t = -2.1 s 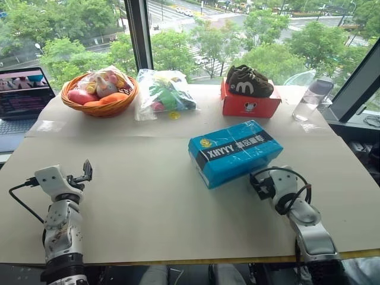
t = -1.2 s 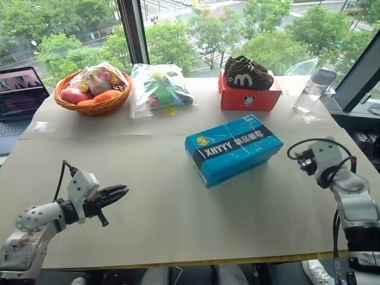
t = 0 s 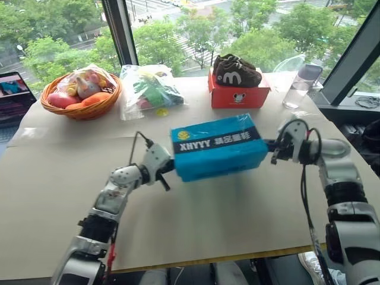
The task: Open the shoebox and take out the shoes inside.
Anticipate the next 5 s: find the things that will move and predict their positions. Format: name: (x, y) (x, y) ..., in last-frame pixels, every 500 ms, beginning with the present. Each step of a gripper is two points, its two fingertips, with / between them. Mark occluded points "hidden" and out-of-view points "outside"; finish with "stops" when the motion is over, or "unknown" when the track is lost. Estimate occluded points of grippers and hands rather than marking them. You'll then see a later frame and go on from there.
blue shoebox: (218, 148) (168, 154) (163, 160) (167, 159) (167, 159) (167, 159) (167, 159) (167, 159) (165, 157) (164, 156) (155, 143)
left gripper: (182, 160)/(182, 163) (132, 172)/(132, 175) (125, 171)/(126, 173) (126, 171)/(127, 173) (114, 177)/(114, 179) (98, 179)/(98, 181) (98, 191)/(99, 193) (103, 192)/(104, 194) (105, 188)/(105, 190) (107, 184)/(107, 186) (111, 181)/(111, 183)
right gripper: (256, 145)/(256, 142) (206, 148)/(206, 146) (202, 161)/(202, 158) (208, 160)/(208, 157) (221, 172)/(221, 170) (225, 184)/(225, 182) (204, 180)/(205, 178) (200, 175)/(200, 173) (196, 162)/(197, 160) (192, 150)/(193, 148) (176, 102)/(177, 100)

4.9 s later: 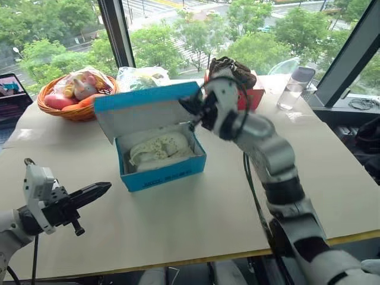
blue shoebox: (154, 141) (156, 148) (157, 153) (156, 153) (155, 153) (154, 153) (153, 152) stops
white shoe: (157, 149) (157, 149) (157, 149) (156, 149) (154, 149) (153, 150) (148, 139) (143, 129) (140, 115) (159, 108) (260, 81)
left gripper: (111, 183)/(111, 185) (112, 173)/(112, 176) (99, 172)/(99, 174) (87, 161)/(87, 164) (91, 159)/(92, 162) (96, 158)/(96, 160) (97, 158)/(97, 161) (98, 158)/(98, 161) (99, 159)/(99, 161) (100, 159)/(100, 162) (105, 157)/(105, 159)
right gripper: (178, 102)/(179, 99) (169, 106)/(170, 104) (178, 122)/(179, 119) (173, 140)/(176, 131) (156, 149)/(161, 137) (144, 156)/(149, 143) (143, 143)/(147, 133) (141, 130)/(144, 124) (140, 113)/(143, 109) (163, 106)/(166, 102) (259, 73)/(262, 69)

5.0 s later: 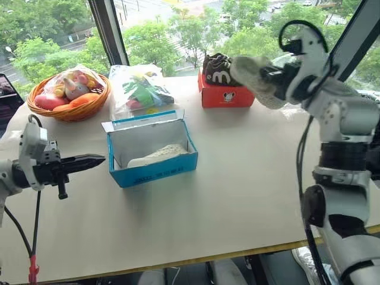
white shoe: (260, 81) (293, 144) (295, 148) (295, 148) (295, 148) (295, 148) (292, 147) (292, 147) (289, 147) stops
left gripper: (105, 157)/(105, 159) (116, 147)/(116, 149) (120, 148)/(120, 150) (122, 149)/(122, 151) (115, 155)/(115, 157) (109, 161)/(109, 163) (108, 161)/(108, 163) (108, 162)/(108, 164) (110, 157)/(110, 160) stops
right gripper: (259, 73)/(262, 69) (289, 133)/(293, 127) (290, 141)/(294, 134) (289, 134)/(293, 130) (231, 136)/(239, 125) (173, 138)/(185, 119) (157, 158)/(165, 139) (154, 164)/(160, 146) (154, 161)/(160, 149) (156, 153)/(159, 148) (161, 154)/(165, 147)

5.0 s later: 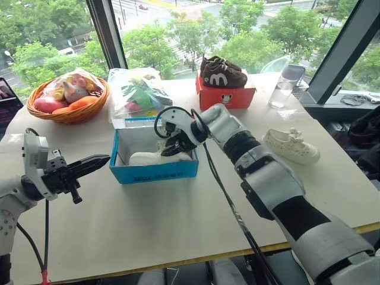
white shoe: (160, 157) (157, 159) (156, 159) (156, 159) (156, 159) (156, 161) (153, 164) (156, 161) (156, 157) (153, 145) (145, 121)
right gripper: (161, 154)/(165, 147) (153, 156)/(158, 147) (151, 156)/(155, 147) (142, 158)/(148, 148) (136, 162)/(143, 150) (137, 166)/(144, 153) (135, 172)/(143, 153) (141, 169)/(147, 152) (142, 163)/(148, 151) (137, 144)/(145, 132) (130, 111)/(140, 106)

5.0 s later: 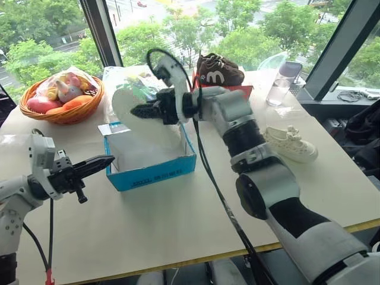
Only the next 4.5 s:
blue shoebox: (150, 153) (153, 151) (153, 151) (153, 151) (153, 151) (153, 151) (153, 151) (153, 151) (156, 152) (159, 152)
white shoe: (287, 145) (290, 147) (290, 147) (290, 147) (290, 147) (290, 147) (290, 147) (290, 147) (293, 149) (297, 151)
white shoe: (145, 121) (185, 58) (276, 92) (311, 144) (306, 150) hidden hidden (257, 175) (259, 175) (262, 176)
left gripper: (115, 156)/(115, 159) (118, 151)/(118, 153) (132, 149)/(132, 151) (142, 149)/(142, 151) (150, 153)/(150, 155) (155, 159)/(155, 162) (155, 160)/(155, 163) (156, 161)/(156, 163) (108, 157)/(107, 159) (49, 154)/(47, 156)
right gripper: (130, 111)/(140, 106) (178, 36)/(190, 36) (265, 77)/(276, 74) (288, 136)/(298, 130) (266, 152)/(275, 146) (243, 162)/(256, 155) (236, 160)/(253, 153) (229, 157)/(250, 151) (230, 140)/(251, 137) (221, 138)/(240, 137)

